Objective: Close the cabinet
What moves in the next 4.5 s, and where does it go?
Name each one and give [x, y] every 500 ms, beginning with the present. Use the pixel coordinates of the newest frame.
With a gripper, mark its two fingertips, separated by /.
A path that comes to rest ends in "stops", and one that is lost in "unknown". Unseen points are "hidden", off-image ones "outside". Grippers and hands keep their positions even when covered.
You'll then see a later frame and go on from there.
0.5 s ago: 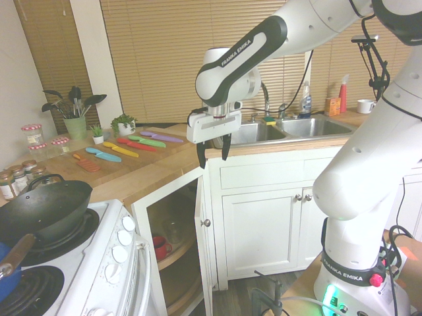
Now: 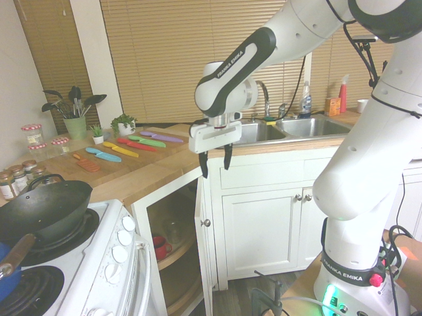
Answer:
white cabinet door with metal knob: [204, 250] [204, 250] [204, 250] [204, 250] [204, 250] [204, 250] [204, 250] [204, 250] [200, 250] [188, 250]
robot gripper: [206, 178]/[226, 170] [213, 189]/[233, 181] [220, 200]/[239, 193] [216, 211]/[235, 203] [215, 213]/[232, 206] [215, 211]/[226, 206] [210, 209]/[218, 206] [206, 207]/[210, 205] [193, 206]/[196, 205] [169, 207]/[173, 205]

